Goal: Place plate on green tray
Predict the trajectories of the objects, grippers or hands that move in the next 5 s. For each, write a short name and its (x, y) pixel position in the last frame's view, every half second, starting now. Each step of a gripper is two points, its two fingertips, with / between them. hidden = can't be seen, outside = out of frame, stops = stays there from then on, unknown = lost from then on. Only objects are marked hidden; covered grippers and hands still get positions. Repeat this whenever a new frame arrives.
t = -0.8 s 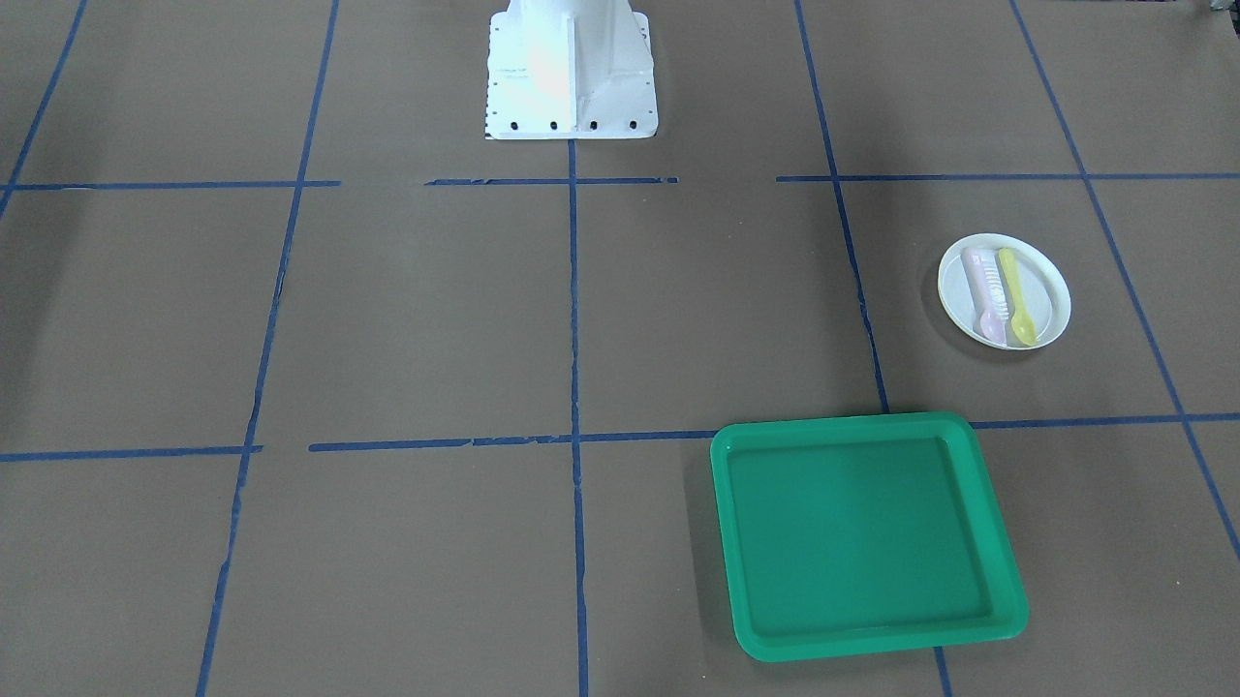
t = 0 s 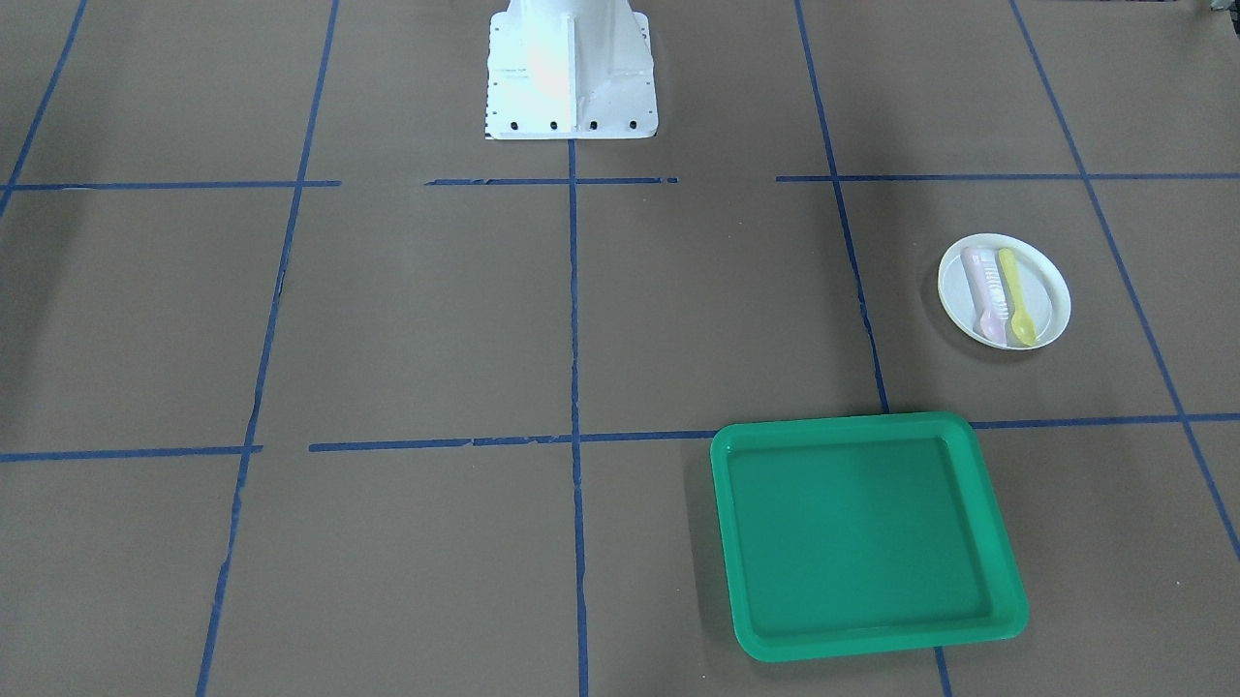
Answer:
white round plate: (1004, 292) (1004, 292) (1004, 292) (1004, 292) (1004, 292) (998, 293) (991, 294) (984, 294) (933, 381) (880, 471) (853, 508)
pink plastic spoon: (984, 296) (984, 296) (984, 296) (984, 296) (984, 296) (978, 297) (970, 299) (961, 300) (909, 387) (855, 478) (829, 516)
yellow plastic spoon: (1015, 296) (1015, 296) (1015, 296) (1015, 296) (1015, 296) (1011, 298) (1006, 300) (1000, 302) (949, 387) (895, 475) (870, 512)
robot's left gripper: outside outside/(1205, 262) (1159, 292)/(1102, 289) (1110, 296)/(1057, 292) (1092, 296)/(1048, 293) (1064, 297)/(1062, 297) (1049, 288)/(1048, 288) (1053, 297)/(1052, 297) (1028, 407)/(1027, 407) (970, 492)/(968, 492) (924, 502)/(923, 502)

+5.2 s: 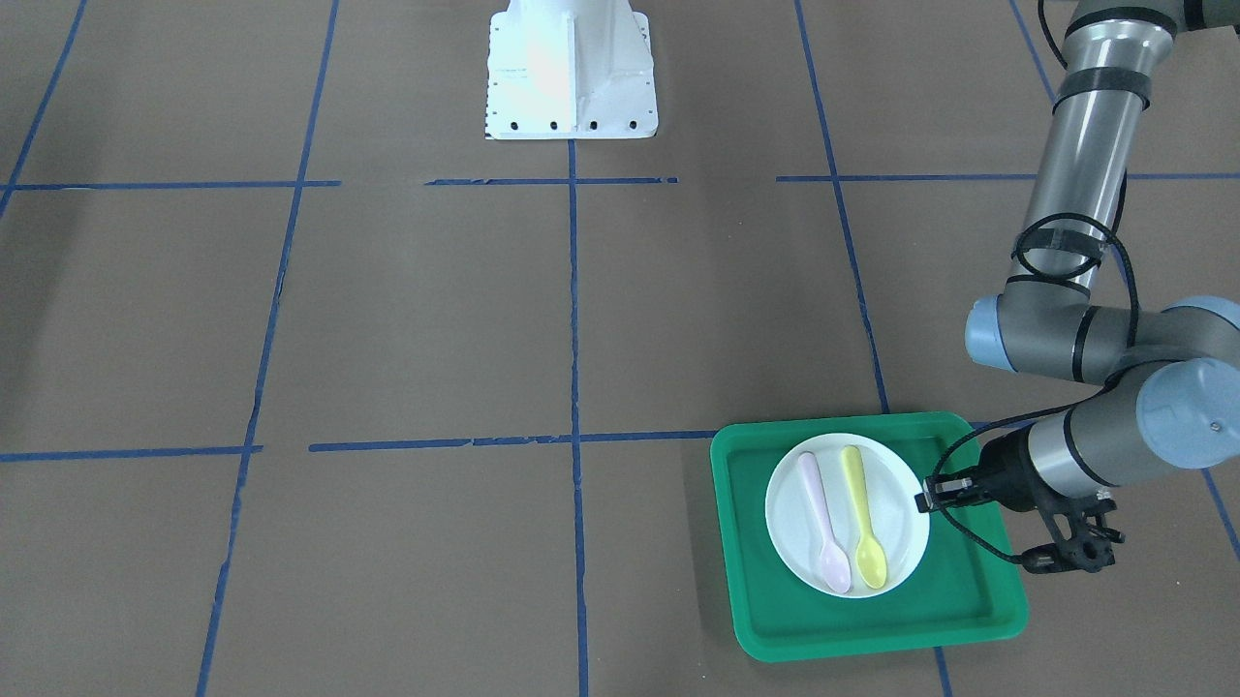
robot's left gripper: (925, 507)/(924, 507) (939, 510)/(921, 512) (1017, 479)/(958, 482) (1160, 409)/(1094, 410) outside outside outside outside stops

